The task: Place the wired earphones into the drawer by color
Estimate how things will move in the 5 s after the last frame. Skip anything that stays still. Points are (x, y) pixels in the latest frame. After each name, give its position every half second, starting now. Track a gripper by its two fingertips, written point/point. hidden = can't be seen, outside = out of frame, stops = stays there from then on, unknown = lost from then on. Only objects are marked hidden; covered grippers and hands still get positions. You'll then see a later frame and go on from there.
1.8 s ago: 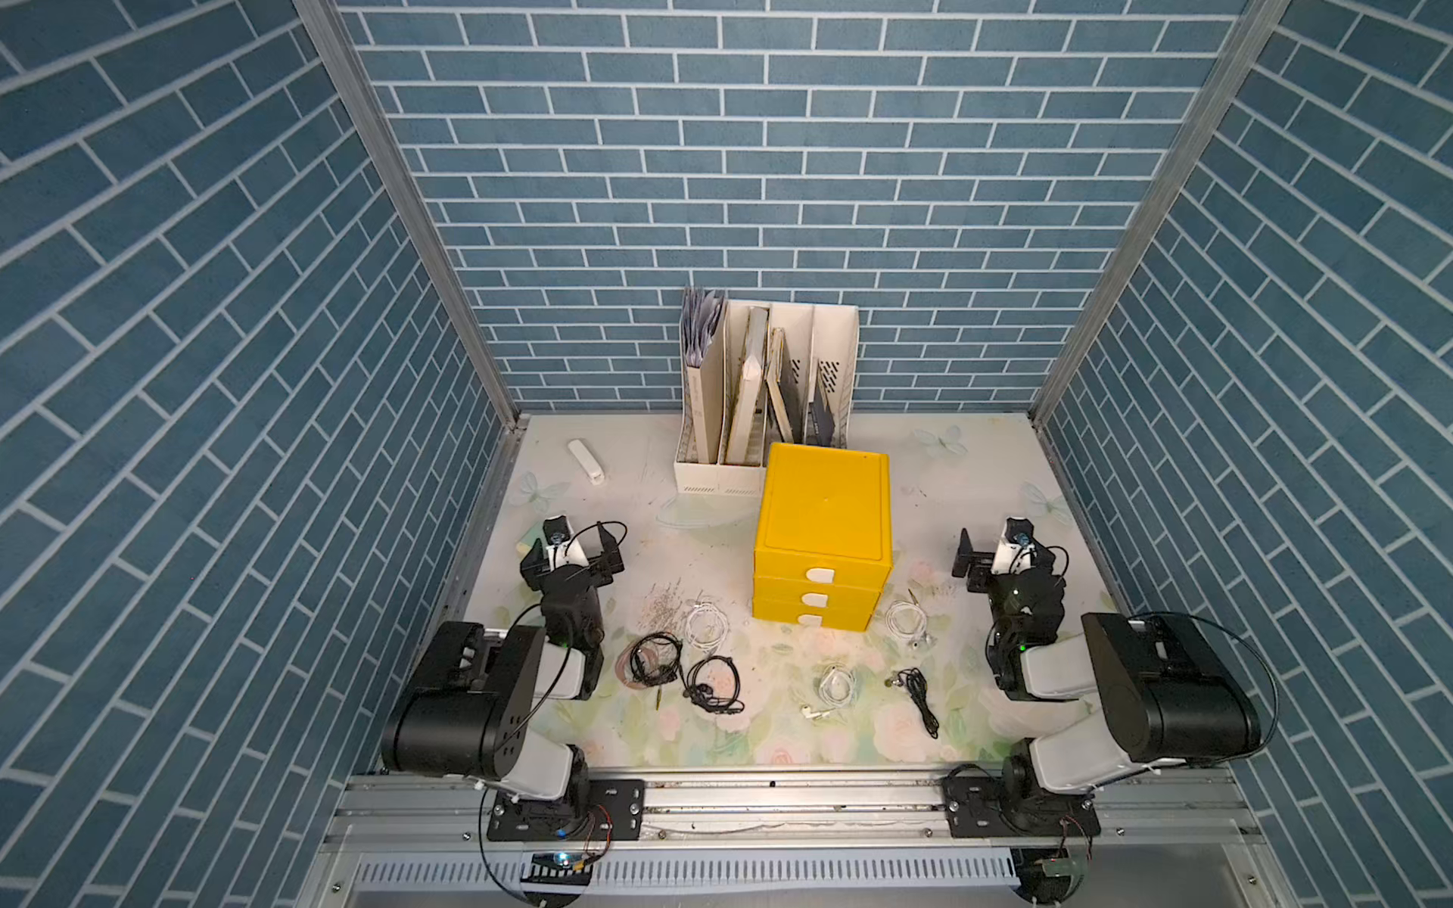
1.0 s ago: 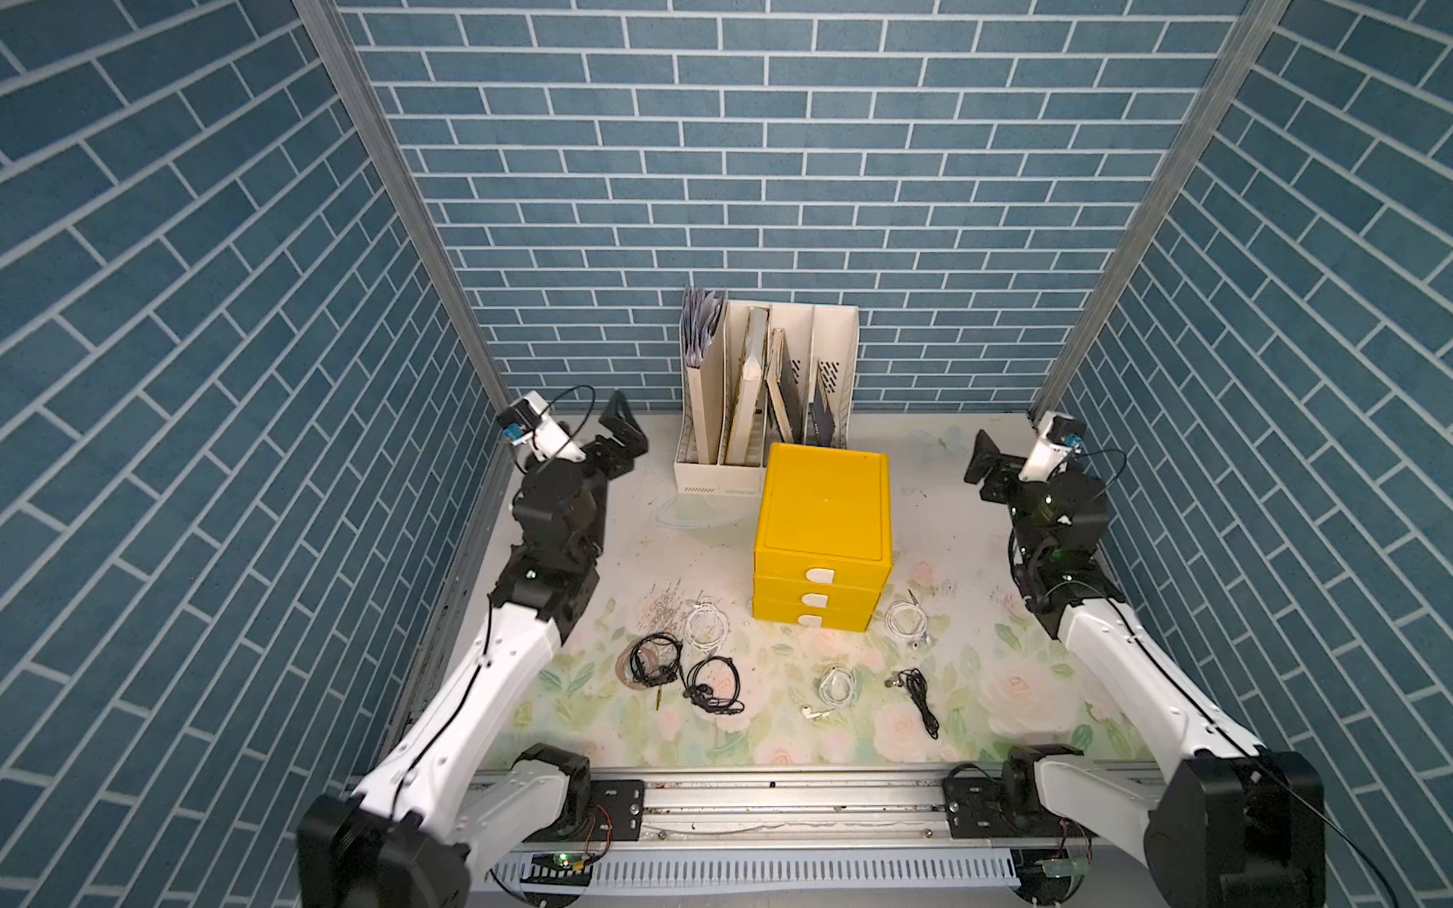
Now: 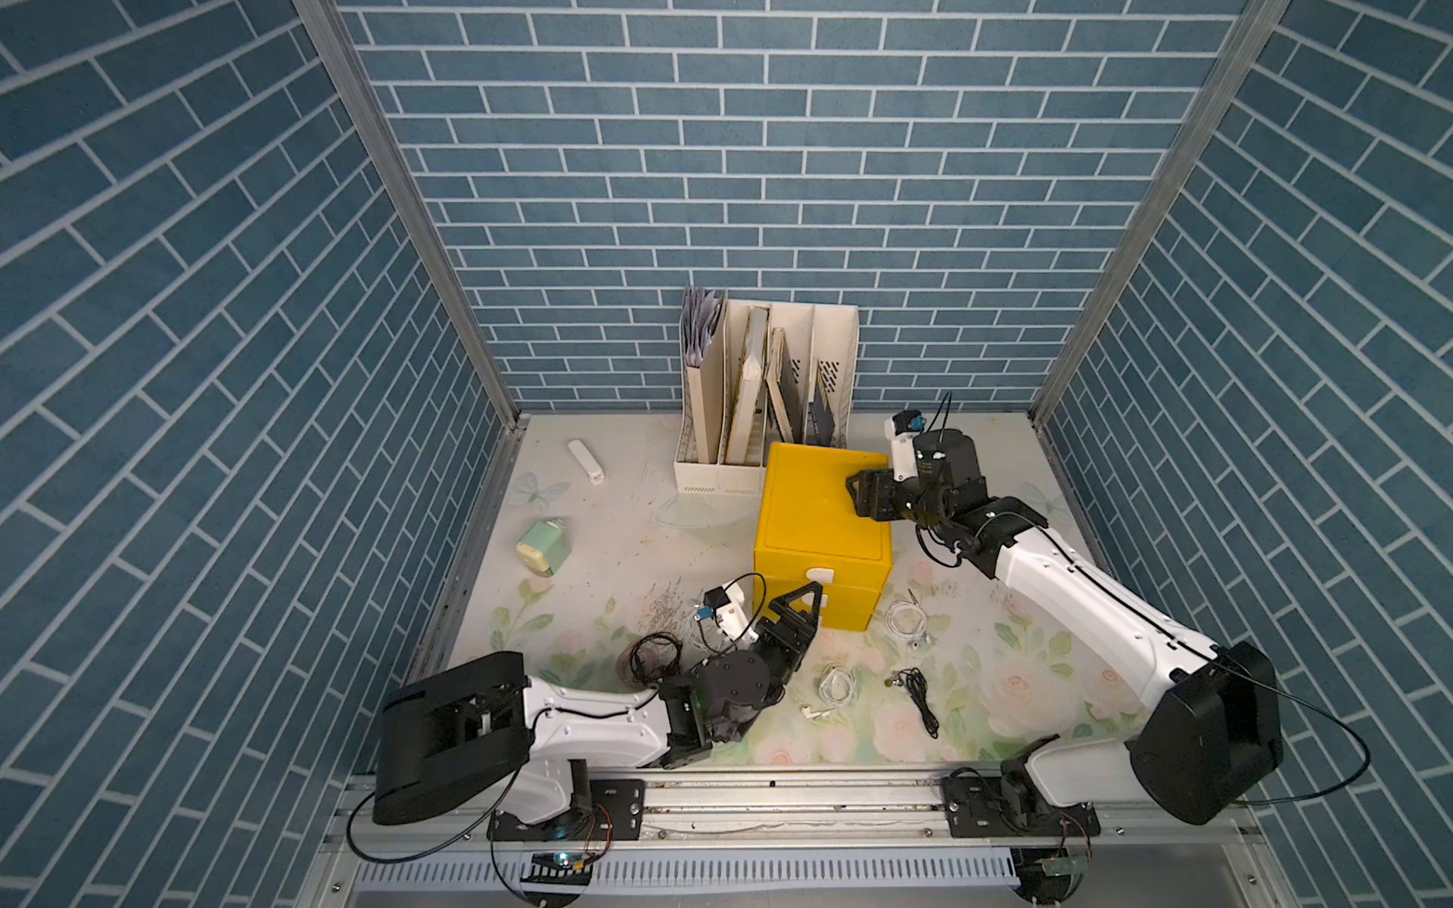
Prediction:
yellow drawer with white handle: (822, 524) (822, 524) (822, 524) (824, 526) (824, 579) (824, 597) stops
tightly bundled black earphones: (915, 697) (915, 697) (915, 697) (915, 697) (915, 697) (915, 697) (915, 697) (915, 697) (915, 697) (923, 701) (939, 639)
robot's left gripper: (808, 612)/(820, 586) (821, 587)/(831, 564) (818, 581)/(830, 562) (822, 577)/(830, 566) (828, 640)/(836, 629) (813, 673)/(833, 648) (791, 696)/(835, 668) (735, 648)/(791, 622) (737, 642)/(804, 627) (728, 641)/(792, 626) (747, 624)/(817, 622)
robot's right gripper: (847, 482)/(887, 479) (847, 481)/(887, 478) (848, 478)/(886, 476) (852, 474)/(883, 473) (851, 474)/(881, 473) (846, 472)/(881, 471) (922, 475)/(970, 479) (916, 646)/(953, 653) (911, 691)/(943, 694) (919, 705)/(930, 705) (933, 654)/(937, 655)

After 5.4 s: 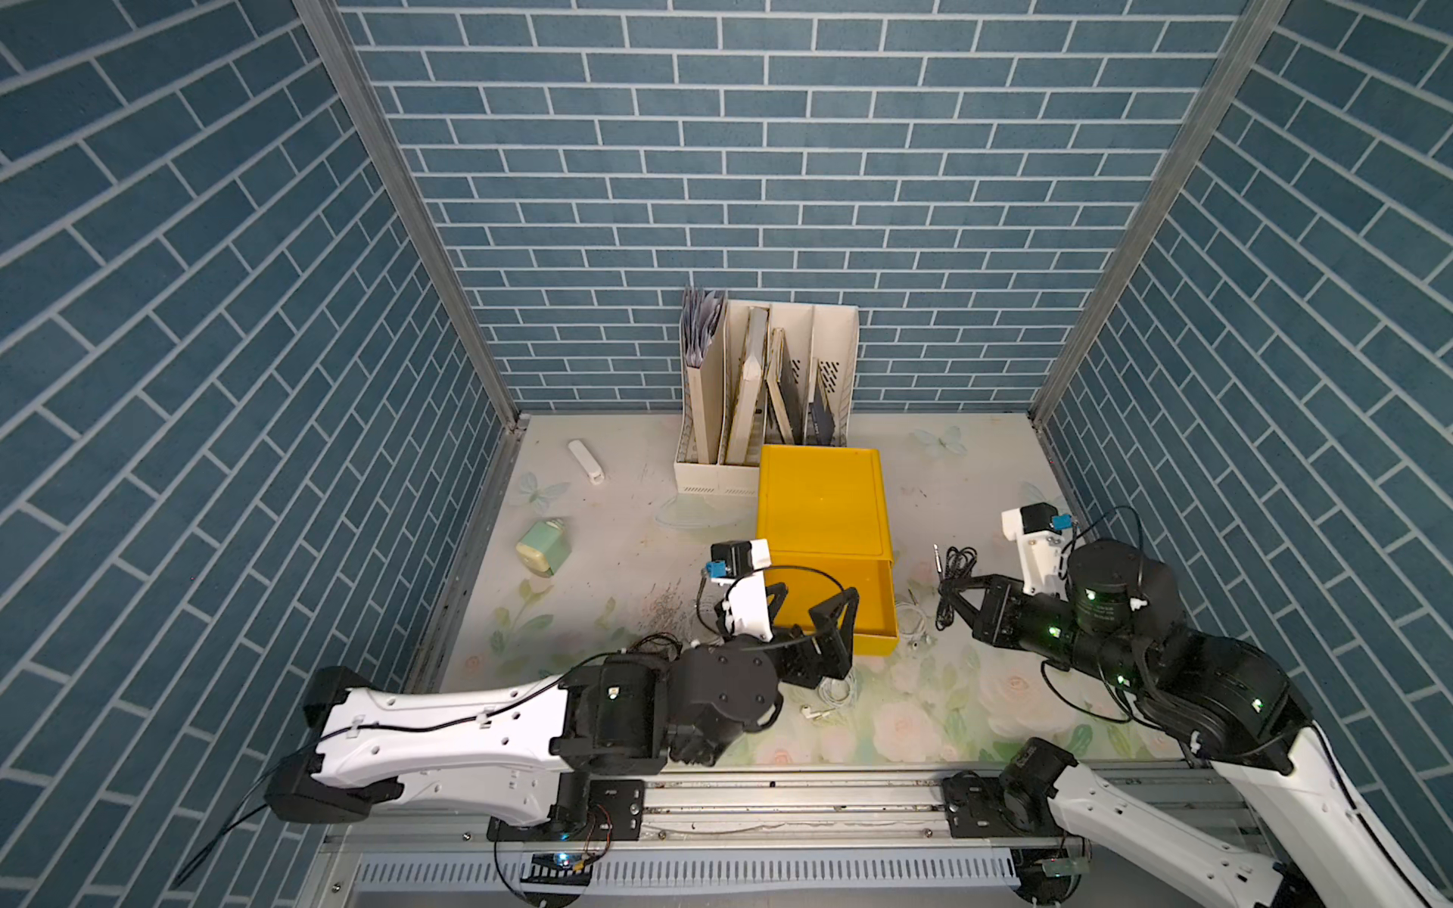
tightly bundled black earphones: (951, 586) (897, 547) (885, 542) (875, 537) (858, 530) (830, 549) (817, 564) (815, 574) (817, 581) (812, 590) (804, 599)
robot's left gripper: (789, 586)/(857, 594) (859, 578)/(909, 591) (875, 571)/(897, 576) (876, 561)/(880, 562) (864, 559)/(868, 559) (829, 576)/(834, 577) (817, 598)/(821, 598) (819, 602)/(823, 602) (817, 604)/(824, 603) (805, 606)/(819, 605) (771, 598)/(802, 596)
robot's right gripper: (938, 585)/(941, 585) (884, 553)/(887, 553) (875, 543)/(878, 544) (864, 540)/(866, 541) (854, 545)/(864, 546) (853, 547)/(871, 548) stops

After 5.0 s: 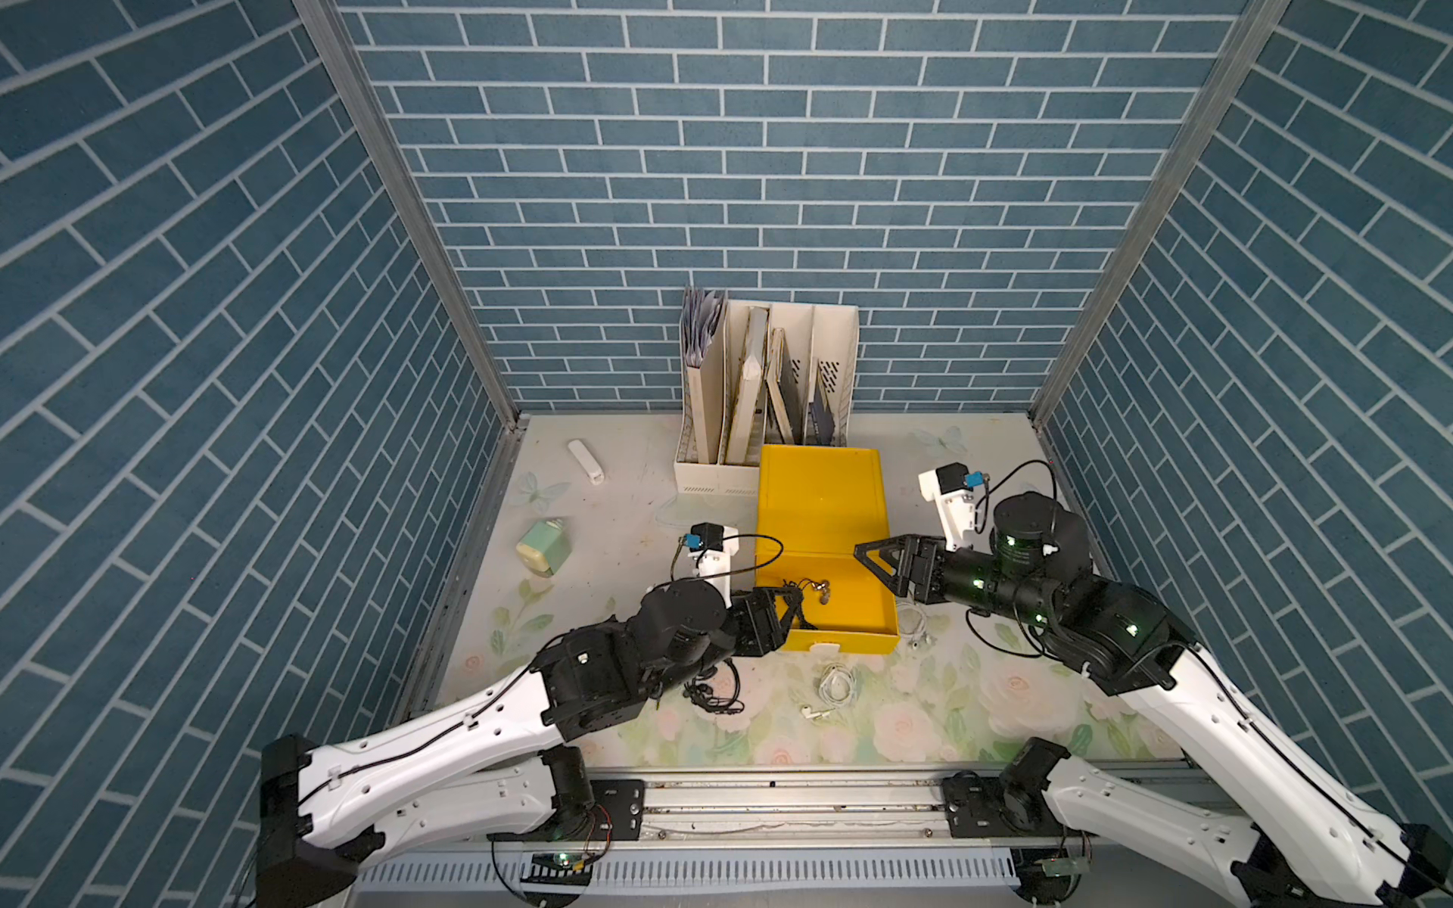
coiled black earphones: hidden (656, 661) (656, 661) (656, 661) (656, 660) (651, 647) (680, 610) (707, 577) stops
robot's left gripper: (766, 595)/(800, 593) (642, 611)/(689, 588) (661, 637)/(702, 623) (670, 642)/(701, 632) (675, 647)/(687, 644) (673, 632)/(675, 631) (692, 568)/(694, 567) (731, 572)/(732, 573) stops
robot's right gripper: (856, 551)/(878, 551) (857, 551)/(881, 552) (856, 568)/(881, 569) (854, 571)/(879, 572) (851, 573)/(876, 574) (850, 576)/(875, 577) (832, 561)/(856, 557) (793, 538)/(813, 532) (756, 556)/(764, 549) (719, 586)/(722, 577) (714, 591)/(713, 580)

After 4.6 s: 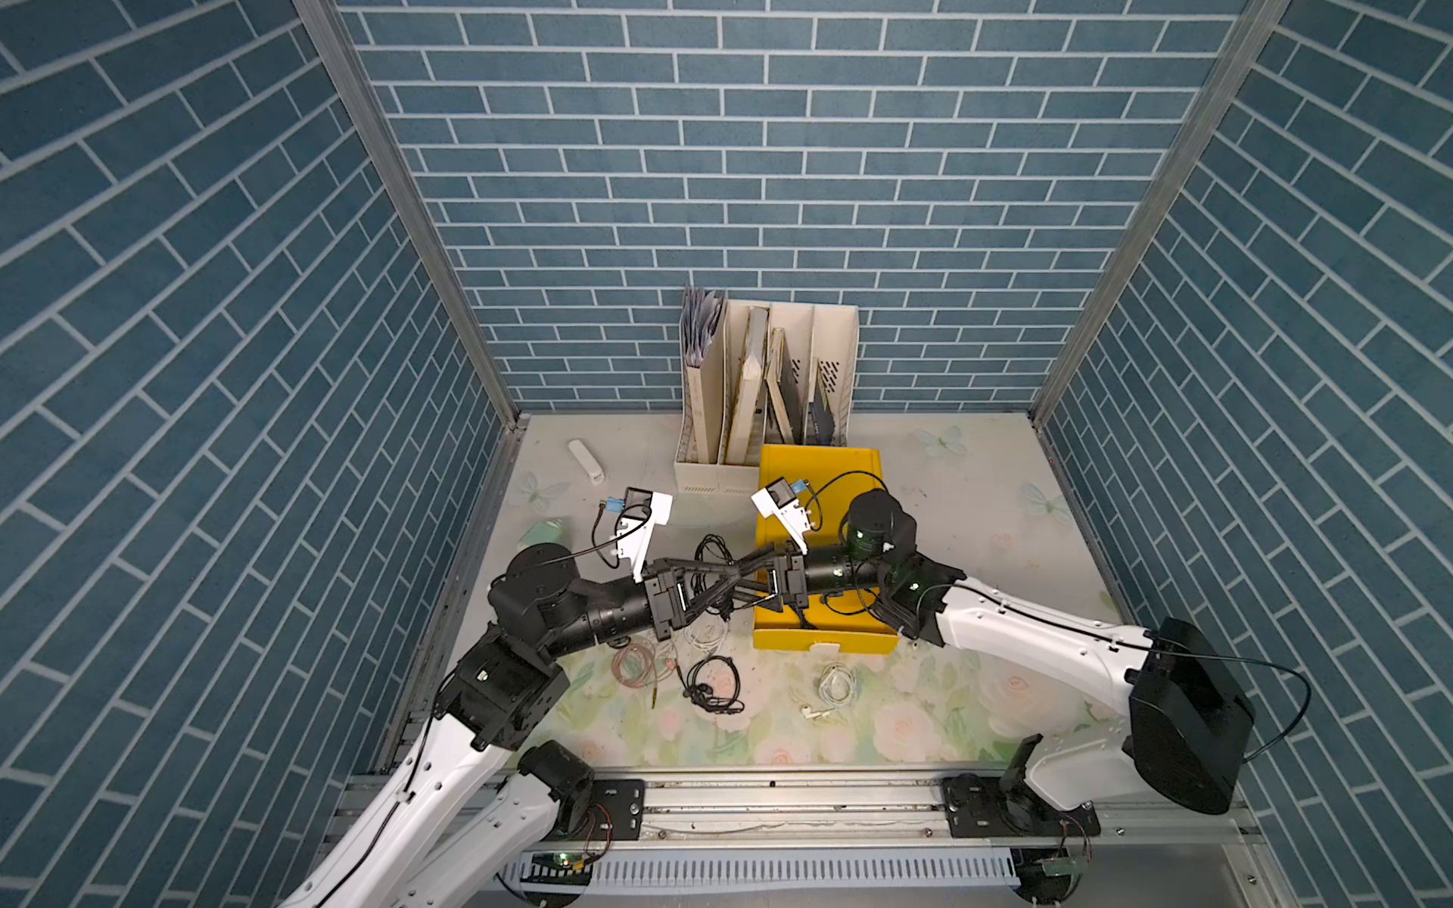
coiled black earphones: (715, 577) (715, 581) (715, 586) (714, 589) (722, 586) (763, 566) (814, 562) (836, 581) (845, 590) stops
robot's left gripper: (738, 571)/(739, 572) (740, 574)/(741, 574) (740, 576)/(741, 577) (740, 575)/(741, 576) (726, 566)/(742, 572) (706, 546)/(736, 556) (702, 546)/(735, 553) stops
robot's right gripper: (718, 586)/(720, 576) (712, 595)/(711, 584) (694, 606)/(694, 600) (692, 598)/(692, 598) (700, 600)/(700, 599) (753, 556)/(753, 556) (817, 563)/(818, 563) (838, 575)/(839, 574) (852, 586)/(853, 586) (858, 583)/(860, 582) (847, 583)/(867, 578)

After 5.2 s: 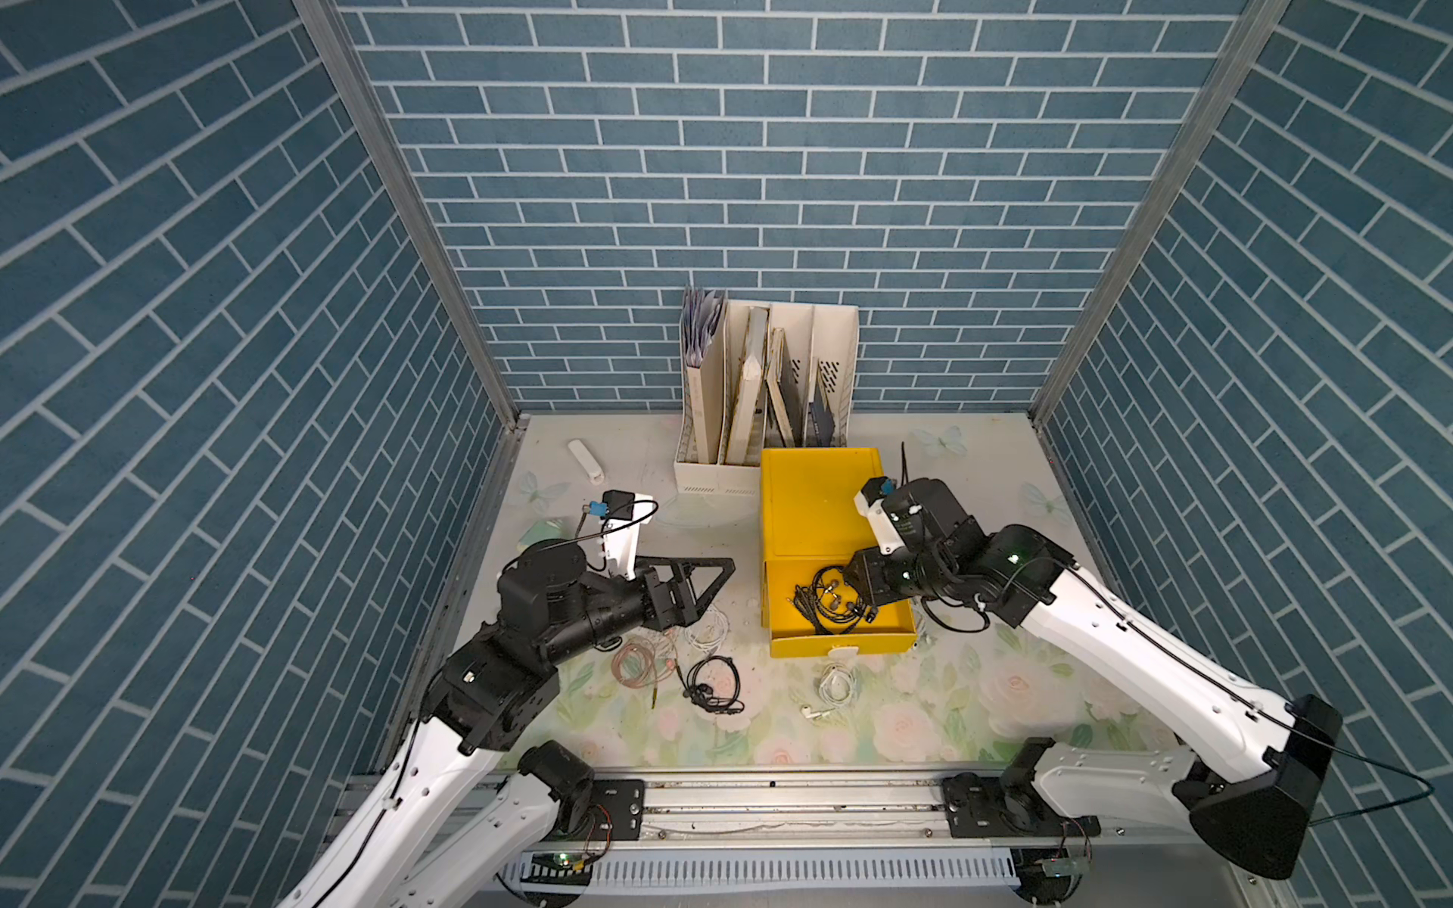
loosely looped black earphones: (713, 686) (713, 686) (713, 686) (713, 686) (714, 683) (719, 676) (720, 652) (714, 625) (705, 582) (723, 573) (724, 572)
robot's left gripper: (695, 563)/(733, 565) (684, 655)/(729, 644) (687, 657)/(719, 658) (689, 664)/(714, 667) (696, 663)/(710, 664) (701, 664)/(704, 664) (717, 636)/(719, 636) (706, 616)/(709, 616) (679, 568)/(683, 568) (699, 558)/(701, 558) (700, 557)/(703, 557)
robot's right gripper: (844, 574)/(864, 569) (838, 536)/(861, 530) (837, 547)/(860, 541) (841, 553)/(863, 546) (841, 556)/(863, 550) (840, 555)/(862, 548) (838, 553)/(862, 546) (827, 545)/(852, 537) (816, 526)/(841, 516) (758, 547)/(778, 537) (738, 557)/(746, 552)

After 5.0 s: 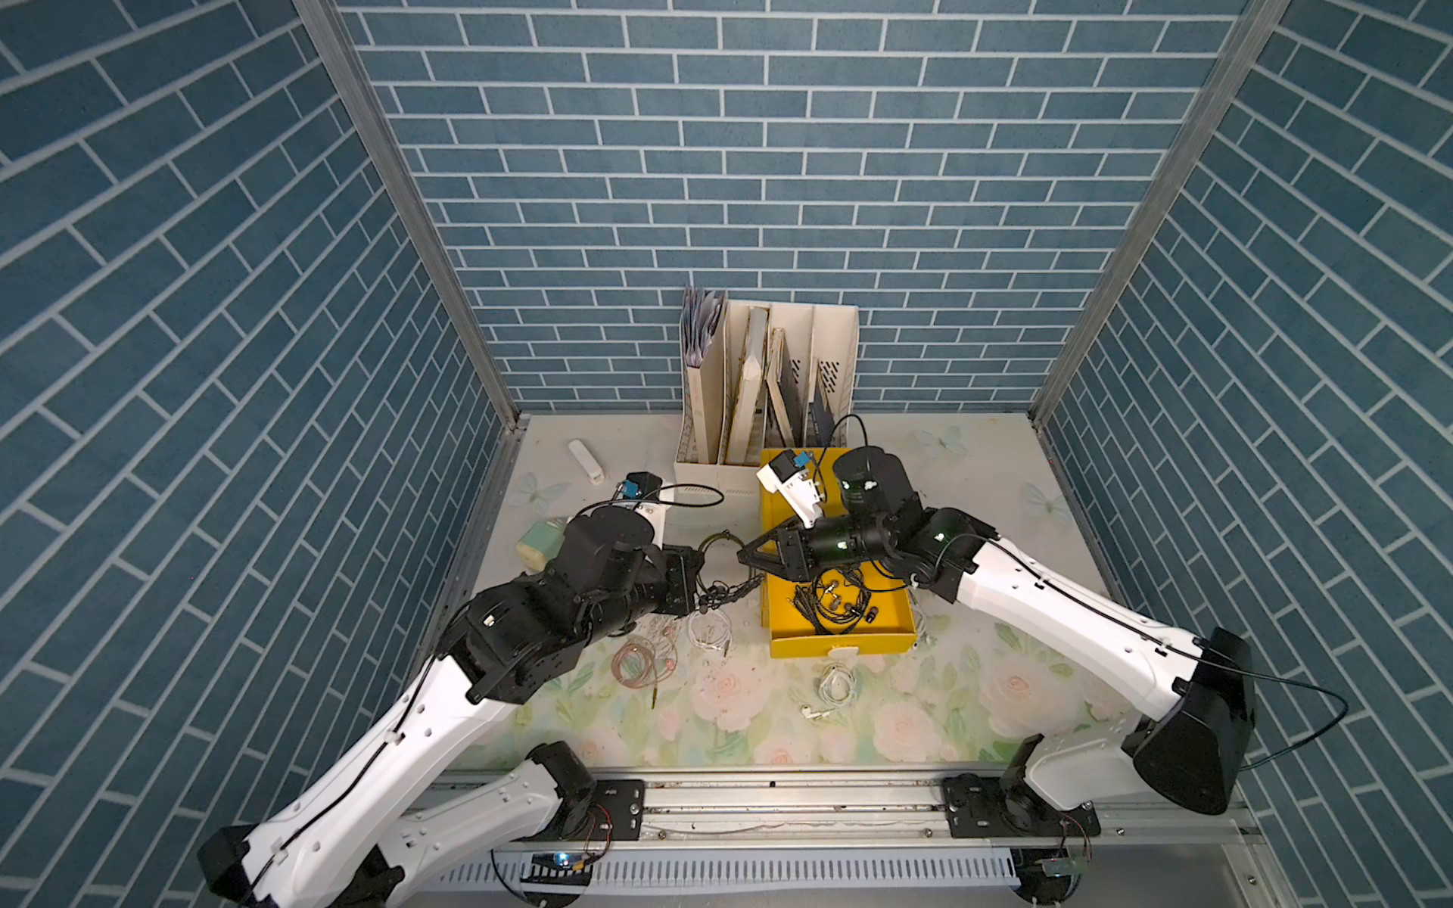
loosely looped black earphones: (724, 572) (730, 566) (762, 544) (797, 543) (816, 565) (823, 581) (831, 588) (833, 595) stops
robot's left gripper: (700, 557)/(703, 557) (704, 551)/(707, 551) (667, 542)/(703, 540) (663, 541)/(699, 538) (668, 548)/(704, 545) (671, 551)/(706, 549) (674, 556)/(708, 554) (688, 567)/(720, 566) (705, 590)/(734, 590) (746, 661)/(770, 667) (846, 701)/(847, 702)
robot's right gripper: (739, 557)/(745, 553) (741, 556)/(742, 555) (765, 531)/(766, 530) (833, 519)/(834, 519) (841, 553)/(842, 553) (845, 567)/(846, 566) (852, 576)/(853, 575) (859, 584)/(860, 584) (856, 587)/(870, 583) (858, 529)/(876, 525) (843, 482)/(843, 482)

